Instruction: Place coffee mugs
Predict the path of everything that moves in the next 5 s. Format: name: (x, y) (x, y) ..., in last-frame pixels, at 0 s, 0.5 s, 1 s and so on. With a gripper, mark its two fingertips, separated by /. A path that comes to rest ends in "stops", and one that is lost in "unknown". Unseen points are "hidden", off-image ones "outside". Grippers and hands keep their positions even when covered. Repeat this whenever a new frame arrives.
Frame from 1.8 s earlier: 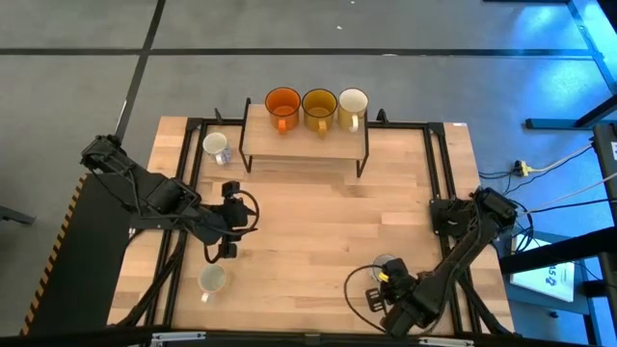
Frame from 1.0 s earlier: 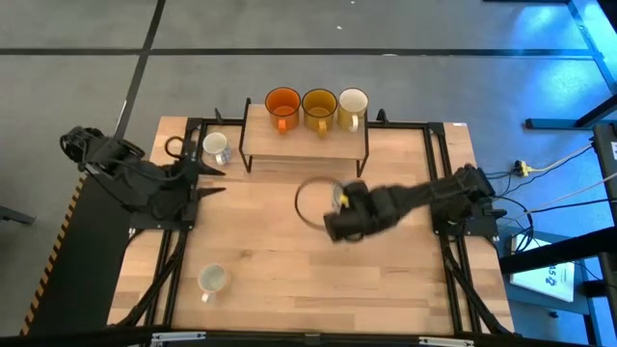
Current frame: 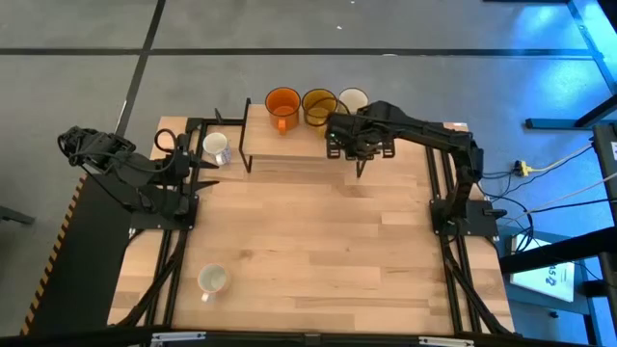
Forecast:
robot's left gripper: (221, 168)/(221, 182) (221, 167)/(221, 181) (221, 167)/(221, 180) (221, 167)/(221, 180) (220, 164)/(221, 178) (226, 190)/(223, 203) (231, 225)/(229, 237) (195, 286)/(198, 296) (190, 294)/(197, 304) (199, 292)/(207, 302) (204, 286)/(210, 295)
robot's right gripper: (353, 157)/(356, 157) (353, 155)/(356, 155) (352, 151)/(357, 151) (348, 151)/(361, 152) (347, 147)/(361, 146) (342, 167)/(356, 161) (339, 221)/(350, 210) (336, 238)/(346, 225) stops

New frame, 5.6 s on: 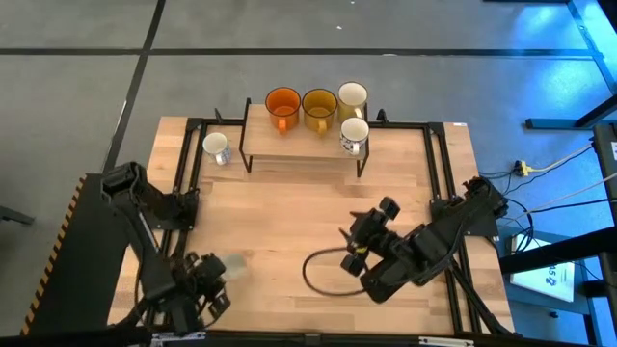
pale pink mug: (229, 268) (254, 219) (281, 171) (309, 138) (315, 139) (322, 140) (326, 137) stops
robot's left gripper: (222, 279)/(224, 282) (250, 230)/(252, 233) (272, 184)/(275, 186) (304, 152)/(307, 153) (311, 151)/(314, 153) (314, 153)/(317, 154) (316, 146)/(320, 148) (316, 144)/(322, 147) (318, 144)/(326, 149) (322, 140)/(329, 146) (307, 144)/(315, 150)
robot's right gripper: (339, 228)/(349, 214) (361, 152)/(373, 140) (376, 110)/(388, 98) (381, 105)/(393, 93) stops

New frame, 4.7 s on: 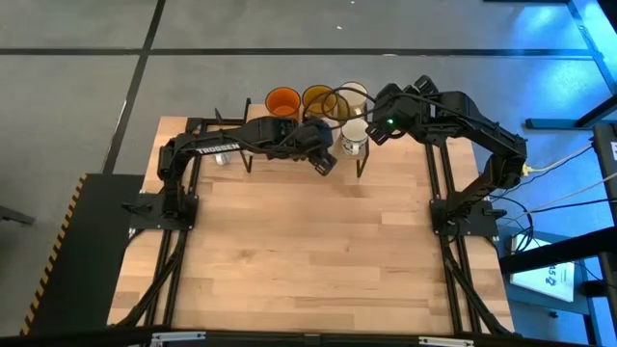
robot's left gripper: (316, 142)/(323, 149) (312, 147)/(319, 153) (312, 149)/(319, 155) (252, 143)/(260, 150) (211, 143)/(219, 147) (210, 131)/(217, 134) (214, 127)/(221, 130) (212, 130)/(218, 135) (214, 133)/(219, 139) (217, 138)/(219, 140) (216, 138)/(217, 138)

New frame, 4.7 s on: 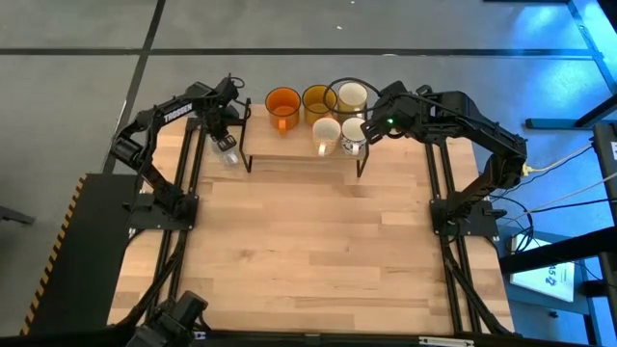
white mug with blue pattern: (224, 148) (220, 147) (216, 153) (228, 148) (270, 149) (293, 146) (292, 143) (292, 140) (295, 137) (298, 132) (299, 130)
robot's left gripper: (219, 139)/(220, 139) (216, 137)/(216, 137) (209, 140)/(209, 141) (217, 131)/(217, 131) (263, 129)/(263, 130) (288, 130)/(288, 131) (289, 127)/(289, 128) (289, 125)/(290, 126) (292, 121)/(293, 126) (293, 115)/(294, 122) (295, 116)/(296, 124)
robot's right gripper: (375, 111)/(389, 103) (375, 112)/(388, 104) (373, 112)/(386, 105) (373, 112)/(386, 105) (376, 115)/(388, 105) (379, 118)/(391, 108) (378, 123)/(389, 113) stops

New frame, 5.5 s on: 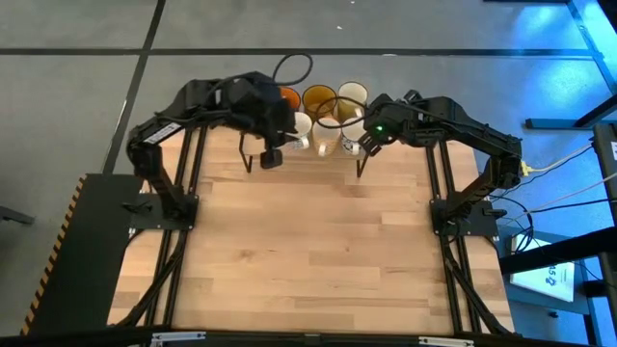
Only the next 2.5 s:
robot's left gripper: (298, 133)/(298, 138) (275, 147)/(275, 147) (256, 168)/(256, 168) (242, 172)/(242, 172) (246, 186)/(246, 186) (244, 198)/(244, 198)
robot's right gripper: (373, 123)/(384, 113) (360, 124)/(373, 113) (351, 153)/(361, 143) (380, 174)/(388, 166) (385, 198)/(387, 188) (389, 205)/(388, 194)

